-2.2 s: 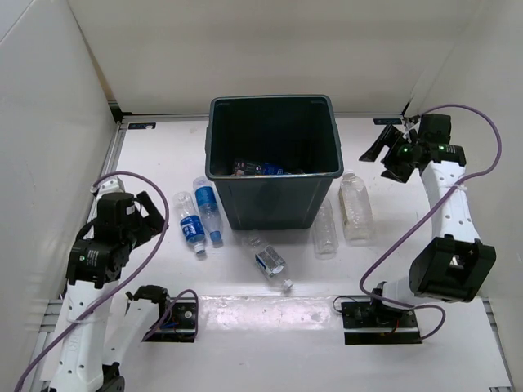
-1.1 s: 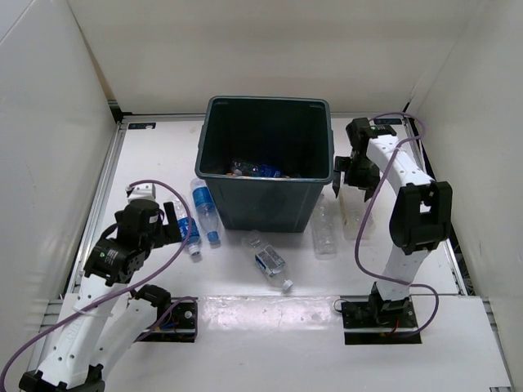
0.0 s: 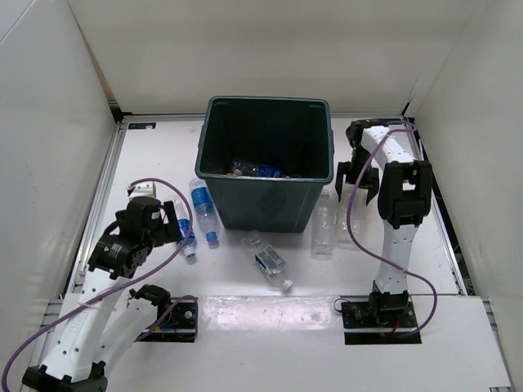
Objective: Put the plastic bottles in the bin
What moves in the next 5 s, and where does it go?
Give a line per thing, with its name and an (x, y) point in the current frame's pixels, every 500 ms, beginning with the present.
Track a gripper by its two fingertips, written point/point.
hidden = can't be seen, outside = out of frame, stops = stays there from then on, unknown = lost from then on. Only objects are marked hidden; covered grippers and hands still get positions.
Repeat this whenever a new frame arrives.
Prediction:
large square clear bottle: (351, 213) (378, 161) (352, 106) (309, 101) (277, 156) (276, 170) stops
slim clear unlabelled bottle: (324, 225) (319, 224) (320, 224) (321, 224) (321, 225) (321, 226) (318, 230) (331, 212) (367, 139) (333, 126) (278, 163)
robot's right gripper: (342, 202)/(366, 205) (373, 149)/(395, 163) (377, 75)/(397, 93) (292, 88)/(315, 94) (345, 53)/(364, 67) (329, 176)/(347, 193) (309, 207)/(330, 220) (322, 210)/(338, 219) (393, 123)/(403, 140) (309, 74)/(327, 85) (334, 106)/(359, 114)

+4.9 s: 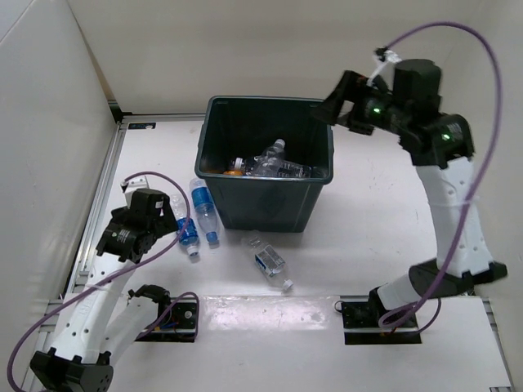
slim clear unlabelled bottle: (269, 162) (298, 164) stops
blue-label bottle with white cap: (186, 227) (185, 227) (185, 228) (182, 227) (167, 197) (157, 123) (255, 143) hidden hidden hidden hidden
robot's left gripper: (137, 232)/(167, 222) (148, 227)/(175, 215) (169, 224)/(193, 212) (172, 234)/(193, 220) (158, 199)/(171, 188) (106, 87)/(126, 75) (228, 88)/(257, 95) (127, 100)/(158, 89) (159, 192)/(176, 173) (188, 214)/(206, 199) (199, 220)/(217, 207)
robot's right gripper: (312, 112)/(337, 119) (337, 121)/(361, 130) (352, 138)/(372, 150) (349, 132)/(369, 145) (338, 129)/(358, 142) (325, 128)/(345, 139) (328, 127)/(348, 138) (331, 129)/(351, 142) (326, 125)/(347, 137) (328, 125)/(350, 136) (330, 125)/(352, 136)

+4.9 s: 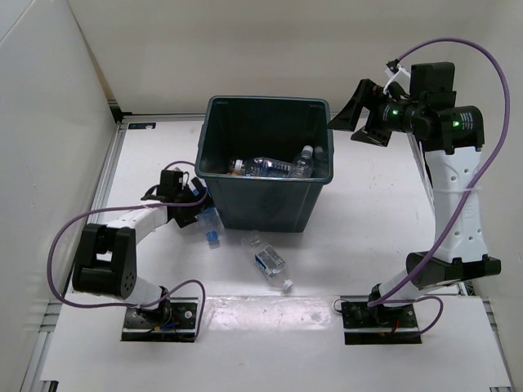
dark green bin: (265, 160) (265, 160) (265, 160) (265, 160) (265, 160) (265, 160) (265, 160) (265, 160) (259, 154) (258, 154) (262, 150)
large square clear bottle: (275, 170) (275, 170) (275, 170) (275, 170) (275, 170) (275, 170) (275, 170) (275, 170) (269, 163) (268, 163) (269, 155)
slim clear unlabelled bottle: (302, 166) (302, 166) (302, 166) (302, 166) (303, 163) (303, 163) (303, 163) (303, 163) (298, 159) (297, 158) (299, 148)
blue-label bottle with blue cap: (207, 211) (195, 184) (136, 83) (248, 102) (247, 158) (244, 159) (244, 159) (244, 159) (241, 151) (240, 150) (240, 145)
clear bottle with dark label: (268, 261) (268, 261) (268, 261) (268, 261) (268, 261) (268, 261) (268, 261) (267, 261) (253, 257) (250, 255) (245, 256)
robot's left gripper: (197, 219)/(216, 205) (191, 198)/(206, 190) (133, 104)/(151, 95) (215, 82)/(245, 91) (144, 123)/(177, 114) (141, 177)/(171, 164) (138, 189)/(168, 175) (135, 202)/(165, 190) (139, 208)/(170, 199) stops
robot's right gripper: (329, 125)/(351, 136) (330, 125)/(352, 136) (326, 128)/(348, 138) (330, 129)/(351, 142) (345, 145)/(371, 153) (347, 232)/(372, 217) (296, 271)/(309, 242) (278, 277)/(287, 251) (247, 278)/(257, 253) (248, 270)/(259, 245) (248, 272)/(261, 250)

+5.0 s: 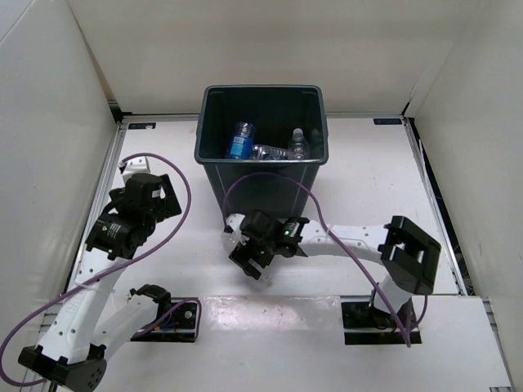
dark green bin: (262, 149) (254, 145) (253, 145) (253, 145) (253, 145) (253, 145) (253, 145) (253, 145) (253, 144) (259, 141) (261, 140)
blue-label bottle with blue cap: (240, 145) (237, 139) (236, 138) (236, 138) (235, 137) (235, 138) (235, 138) (235, 138) (236, 137) (242, 133) (244, 132)
clear bottle with dark label: (244, 256) (241, 260) (235, 236) (237, 120) (264, 127) (273, 140) (274, 140) (274, 140) (275, 140) (280, 136) (282, 136)
robot's left gripper: (139, 210)/(171, 201) (139, 212)/(170, 203) (137, 212)/(168, 203) (138, 209)/(169, 200) (135, 208)/(167, 199) (135, 207)/(167, 198) (133, 203)/(165, 195) (149, 201)/(179, 192) (175, 201)/(201, 191) (179, 176)/(206, 172) (174, 180)/(202, 175)
robot's right gripper: (247, 272)/(260, 251) (253, 278)/(262, 260) (258, 270)/(263, 247) (224, 161)/(242, 135) (247, 103)/(280, 87) (260, 105)/(294, 94) (332, 158)/(362, 169) (346, 183)/(373, 199) (369, 183)/(392, 204) (363, 172)/(394, 181) (366, 183)/(398, 186)

